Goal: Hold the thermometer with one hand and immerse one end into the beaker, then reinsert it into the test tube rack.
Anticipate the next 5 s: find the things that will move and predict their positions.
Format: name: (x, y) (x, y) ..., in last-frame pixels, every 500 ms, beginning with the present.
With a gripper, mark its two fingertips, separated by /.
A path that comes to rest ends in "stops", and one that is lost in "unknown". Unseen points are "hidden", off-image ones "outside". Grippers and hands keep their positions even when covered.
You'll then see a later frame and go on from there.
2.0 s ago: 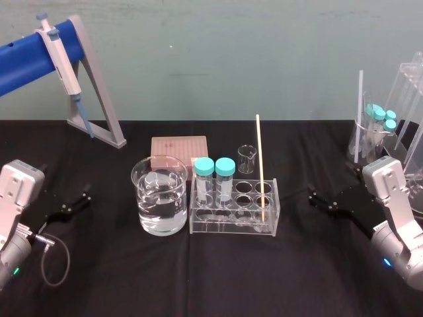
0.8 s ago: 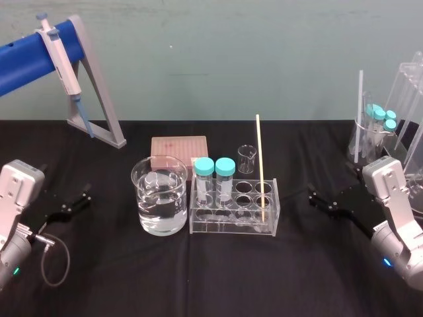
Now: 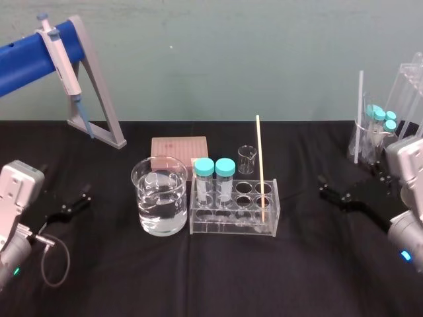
wooden stick (thermometer): (260, 168) (260, 168) (260, 168) (260, 168) (260, 168) (260, 168) (260, 168) (259, 167) (266, 139) (270, 98) (229, 73)
robot's right gripper: (318, 176)/(355, 159) (313, 161)/(345, 154) (286, 148)/(314, 143) (260, 150)/(287, 145) (243, 150)/(271, 146) (240, 148)/(261, 146) (245, 146)/(252, 145) (250, 146)/(252, 145) (255, 129)/(257, 128) (271, 73)/(273, 72) (217, 43)/(220, 41)

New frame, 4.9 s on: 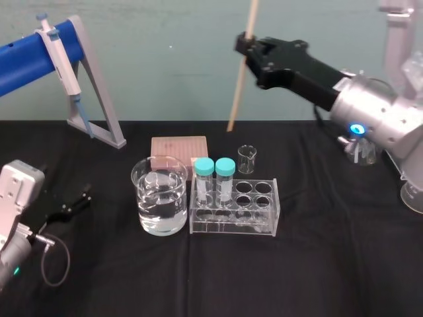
wooden stick (thermometer): (243, 64) (173, 108) (167, 124) (161, 139) (157, 153) stops
robot's right gripper: (235, 39)/(238, 37) (163, 84)/(166, 82) (146, 114)/(149, 112) (144, 123)/(146, 121) (146, 134)/(148, 132) stops

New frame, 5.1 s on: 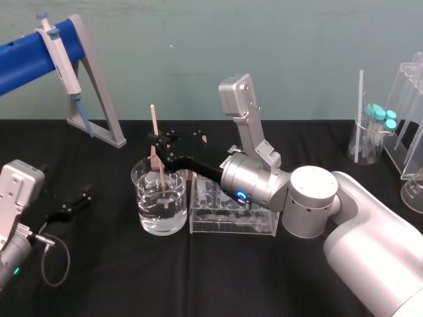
wooden stick (thermometer): (159, 155) (159, 155) (159, 155) (159, 155) (158, 144) (158, 117) (200, 65) (260, 69) (270, 109) (273, 124) (267, 128)
robot's right gripper: (147, 135)/(150, 133) (147, 135)/(150, 133) (147, 135)/(150, 133) (147, 135)/(150, 133) (147, 135)/(150, 133) (147, 97)/(149, 96) (189, 44)/(192, 43) (253, 49)/(255, 48) (261, 89)/(263, 87) (264, 104)/(266, 103) (258, 109)/(261, 107)

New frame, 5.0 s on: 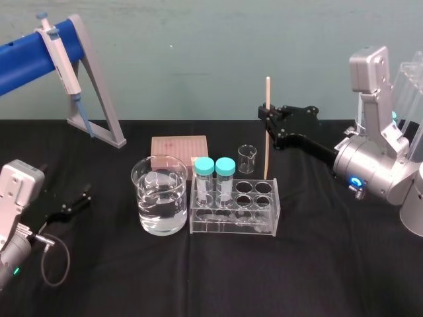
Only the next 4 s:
wooden stick (thermometer): (267, 128) (266, 133) (266, 139) (262, 149) (261, 157) (262, 163) (260, 166) (257, 168) (254, 169)
robot's right gripper: (258, 109)/(261, 107) (259, 113)/(261, 112) (259, 119)/(262, 118) (253, 129)/(255, 127) (253, 139)/(256, 137) (253, 146)/(255, 145) (253, 151)/(262, 146) (251, 151)/(274, 138) (283, 130)/(320, 120)

